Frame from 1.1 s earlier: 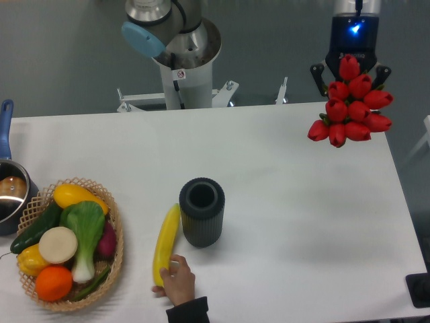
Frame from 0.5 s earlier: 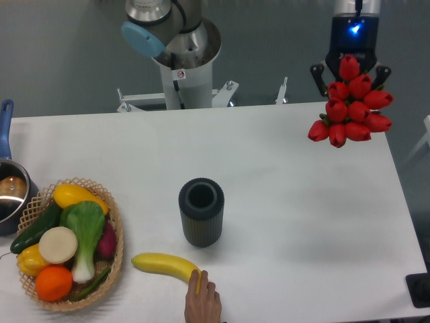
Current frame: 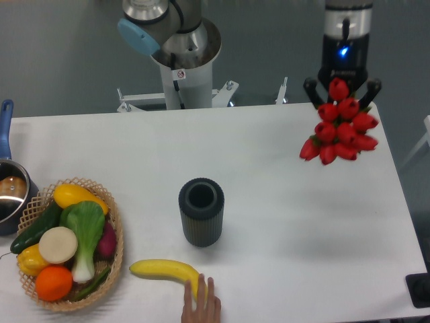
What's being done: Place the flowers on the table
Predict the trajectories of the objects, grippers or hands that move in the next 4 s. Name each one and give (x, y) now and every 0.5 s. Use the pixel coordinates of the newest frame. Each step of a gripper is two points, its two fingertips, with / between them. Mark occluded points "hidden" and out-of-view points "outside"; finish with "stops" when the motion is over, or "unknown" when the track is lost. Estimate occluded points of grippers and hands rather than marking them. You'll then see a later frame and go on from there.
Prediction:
red tulip bouquet: (341, 119) (320, 163) (314, 205) (310, 227) (304, 236) (304, 242) (305, 245) (306, 248) (307, 250)
gripper: (345, 131)/(329, 130) (323, 164)/(309, 161) (325, 208)/(311, 204) (320, 220)/(307, 219) (311, 227)/(297, 225) (314, 232)/(296, 229) (323, 232)/(292, 227) (348, 221)/(308, 213) (356, 160)/(312, 150)

